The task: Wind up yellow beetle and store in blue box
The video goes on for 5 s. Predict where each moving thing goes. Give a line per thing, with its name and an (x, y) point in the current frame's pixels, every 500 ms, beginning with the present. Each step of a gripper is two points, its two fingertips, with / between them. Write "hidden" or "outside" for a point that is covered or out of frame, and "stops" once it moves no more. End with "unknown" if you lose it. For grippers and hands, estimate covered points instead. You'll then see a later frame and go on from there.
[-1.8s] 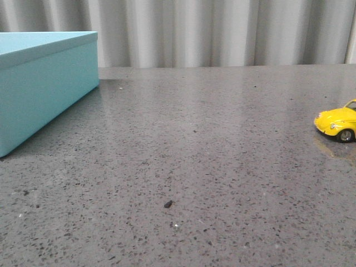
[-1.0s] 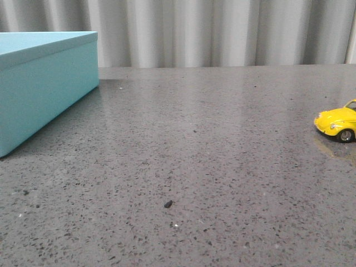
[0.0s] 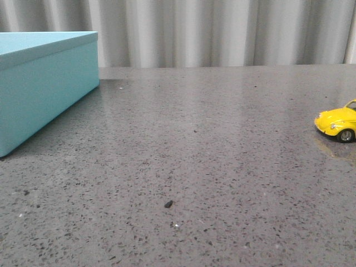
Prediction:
robot's right gripper: outside outside outside outside outside outside (340, 51)/(340, 51) (327, 77)/(327, 77) (326, 89)/(326, 89) (324, 98)/(324, 98) (322, 99)/(322, 99)

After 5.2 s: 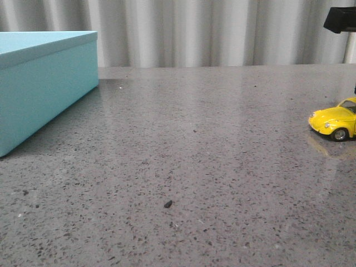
yellow toy beetle car: (337, 120) (348, 120) hidden (221, 121) (109, 124) (81, 125) (81, 125) (81, 125) (81, 125) (82, 125) (92, 101)
robot's left gripper: outside outside outside outside outside outside (62, 30)/(66, 41) (95, 82)/(89, 104) (100, 97)/(93, 121) (100, 115)/(94, 139) (100, 118)/(96, 133)
robot's right gripper: (324, 99)/(324, 99) outside outside outside outside outside outside outside outside outside outside

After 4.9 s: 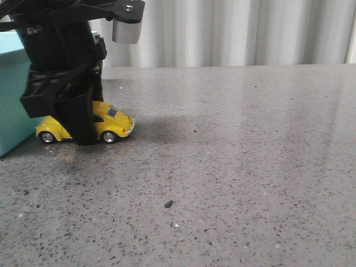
yellow toy beetle car: (86, 122) (118, 18) hidden hidden hidden hidden hidden hidden hidden hidden hidden
robot's left gripper: (100, 122)/(96, 137) (128, 17)/(130, 27) outside/(28, 1) (27, 71)/(38, 70) (12, 79)/(28, 81) (18, 49)/(31, 48) outside outside outside outside outside

